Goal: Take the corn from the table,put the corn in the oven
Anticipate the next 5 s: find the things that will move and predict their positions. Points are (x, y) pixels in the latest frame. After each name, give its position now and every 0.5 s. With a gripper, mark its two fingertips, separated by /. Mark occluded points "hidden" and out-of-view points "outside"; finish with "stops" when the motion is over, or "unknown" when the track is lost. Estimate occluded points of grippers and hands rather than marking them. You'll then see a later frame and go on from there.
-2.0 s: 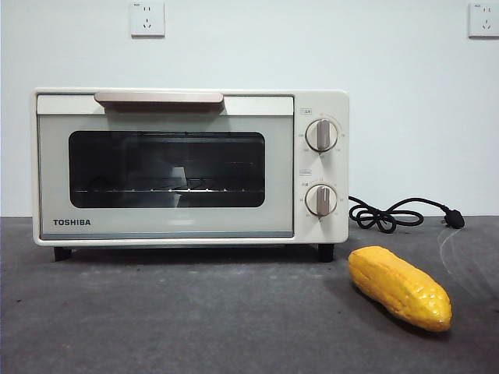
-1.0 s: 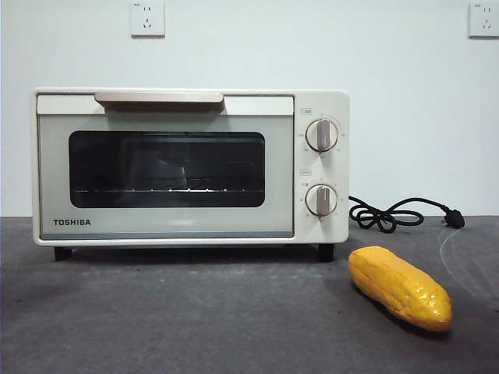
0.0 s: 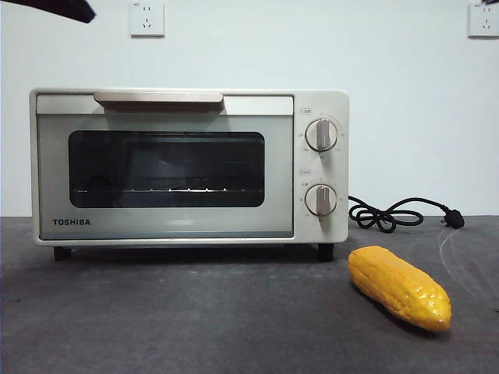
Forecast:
yellow corn cob: (399, 288) (399, 288) (399, 288) (399, 288) (385, 268) (342, 140) (344, 55) (349, 48) (348, 44) (338, 18) (331, 2)
oven door with glass window: (166, 166) (166, 166) (166, 166) (166, 166) (166, 166) (166, 166) (166, 166) (166, 166) (165, 169) (161, 191) (158, 254)
left gripper: (89, 22)/(95, 15) (106, 30)/(113, 24) (107, 40)/(113, 33) (107, 40)/(113, 33) (109, 47)/(115, 41) (136, 73)/(141, 67) (146, 75)/(151, 70) (144, 94)/(150, 91) (134, 105)/(140, 102) (84, 164)/(94, 160) (67, 163)/(76, 158)
right gripper: (482, 2)/(487, 4) (428, 69)/(445, 78) (385, 173)/(430, 183) (360, 262)/(430, 261) (355, 262)/(401, 254) (314, 126)/(358, 122) (316, 39)/(364, 38) (321, 31)/(370, 31) (321, 31)/(370, 31) outside outside

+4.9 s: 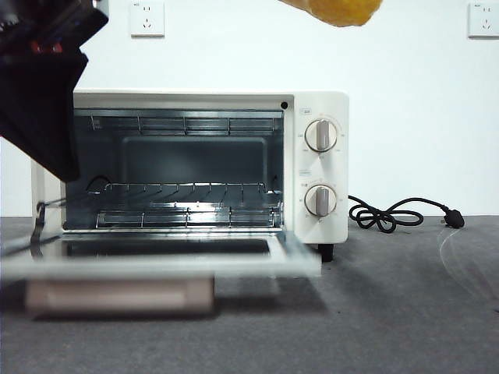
yellow corn cob: (331, 2) hidden (134, 36) (140, 109) (153, 159) (167, 168) (173, 175) (176, 179) stops
left gripper: (69, 181)/(78, 176) (58, 37)/(66, 32) outside outside outside outside outside outside outside outside outside
right gripper: outside outside (115, 24)/(148, 26) (129, 109)/(154, 98) (146, 166)/(165, 146) (159, 176)/(177, 154) (150, 188)/(199, 146) (144, 195)/(212, 142) (119, 190)/(195, 131) (124, 135)/(170, 81) (138, 57)/(188, 17)

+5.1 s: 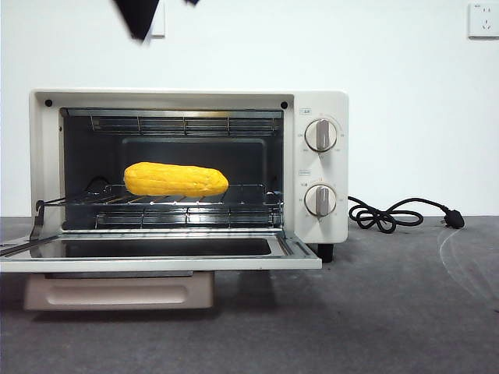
yellow corn cob: (176, 179) (176, 179) (176, 179) (176, 179) (176, 179) (176, 179) (176, 179) (180, 174) (186, 171) (189, 174) (189, 174)
oven door with glass window: (158, 252) (158, 252) (158, 252) (158, 252) (158, 252) (158, 252) (158, 252) (162, 229) (165, 182) (168, 166) (168, 166)
left gripper: outside outside (67, 26)/(73, 20) (2, 47)/(6, 41) outside outside outside outside outside outside outside

